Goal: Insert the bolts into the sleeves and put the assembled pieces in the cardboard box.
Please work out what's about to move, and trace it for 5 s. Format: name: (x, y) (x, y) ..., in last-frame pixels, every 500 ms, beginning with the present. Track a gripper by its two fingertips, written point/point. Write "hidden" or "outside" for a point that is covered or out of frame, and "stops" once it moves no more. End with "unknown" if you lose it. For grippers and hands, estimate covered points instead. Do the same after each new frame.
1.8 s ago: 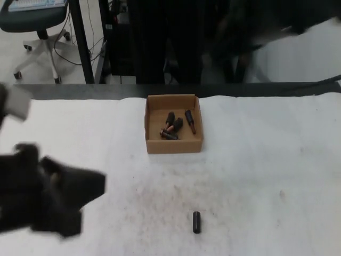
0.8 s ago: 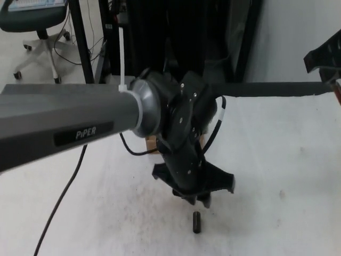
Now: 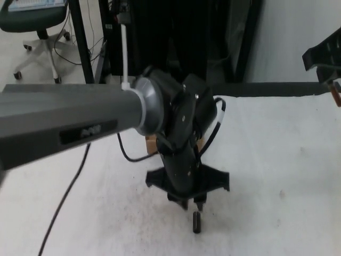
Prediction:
black sleeve: (197, 222) (197, 222) (197, 223) (197, 223) (198, 223) (198, 222) (198, 215) hidden (197, 123) (188, 120) (177, 118)
copper-coloured hex bolt: (334, 91) (334, 91) (334, 91) (334, 91) (334, 91) (334, 91) (334, 91) (311, 37) (256, 2) (215, 13) (194, 31)
left gripper: (186, 210)/(200, 211) (191, 227)/(206, 226) (191, 229)/(206, 229) (191, 231)/(205, 232) (191, 234)/(205, 235) (194, 232)/(204, 232) (196, 224)/(204, 222) outside (201, 128)/(201, 115) (193, 127)/(192, 113) (183, 125)/(180, 111)
right gripper: (328, 87)/(336, 84) (328, 87)/(336, 84) (328, 87)/(336, 84) (328, 87)/(336, 84) (328, 87)/(336, 84) (328, 87)/(336, 84) (328, 87)/(336, 84) outside outside outside (192, 19)/(198, 11)

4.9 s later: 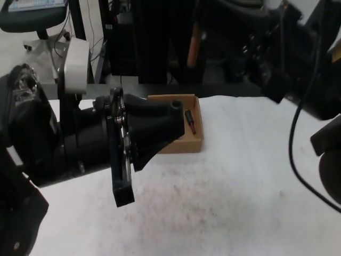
black sleeve: (177, 117) (177, 120) (177, 119) (176, 116) (176, 119) (172, 119) (168, 115) (168, 116) (167, 114) (166, 113) (167, 116)
copper-coloured hex bolt: (197, 28) (185, 44) (177, 57) (177, 63) (176, 69) (173, 76) (171, 82) (170, 85) (168, 92) (167, 112) (167, 121)
left gripper: (183, 125)/(180, 111) (183, 128)/(180, 114) (183, 127)/(180, 112) (183, 124)/(180, 110) (182, 127)/(179, 113) (178, 127)/(176, 113) (174, 122)/(172, 108) (174, 123)/(172, 109) (173, 121)/(171, 107) (173, 117)/(170, 104) (173, 122)/(171, 107)
right gripper: (195, 16)/(200, 8) (182, 32)/(188, 22) (173, 45)/(180, 34) (171, 52)/(178, 41) (169, 57)/(177, 46) (167, 63)/(174, 51) (166, 69)/(173, 57) (167, 78)/(172, 62) (168, 85)/(170, 65) (168, 88)/(168, 69) (183, 49)/(185, 34)

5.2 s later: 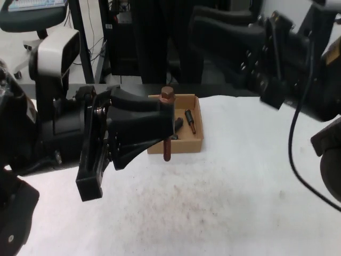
black sleeve: (167, 117) (168, 82) (159, 42) (159, 104) (164, 104) (165, 112) stops
copper-coloured hex bolt: (167, 124) (168, 90) (159, 51) (158, 110) (163, 108) (168, 114) stops
left gripper: (173, 124)/(171, 109) (174, 89)/(172, 75) (164, 45)/(158, 39) (163, 109)/(156, 107) (167, 108)/(160, 106) (170, 106)/(159, 104) (170, 48)/(152, 47) (125, 75)/(115, 64) outside outside outside
right gripper: (191, 29)/(194, 16) (213, 24)/(217, 14) (233, 50)/(240, 41) (233, 51)/(240, 41) (233, 51)/(240, 41) (233, 52)/(240, 42) (249, 57)/(253, 46) (288, 129)/(290, 119) (302, 173)/(304, 157) (310, 206)/(312, 181) (317, 238)/(320, 205)

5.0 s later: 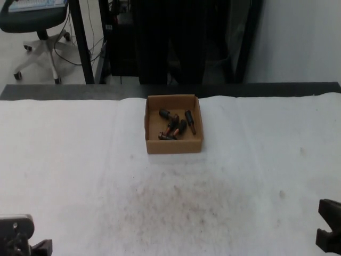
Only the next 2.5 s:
left gripper: outside outside outside (7, 200)/(0, 202) (6, 201)/(0, 204) (13, 228)/(0, 230)
right gripper: (317, 238)/(320, 205) (321, 227)/(328, 204) (324, 216)/(336, 203) (326, 209)/(340, 202) (326, 213)/(340, 207) (320, 237)/(340, 231)

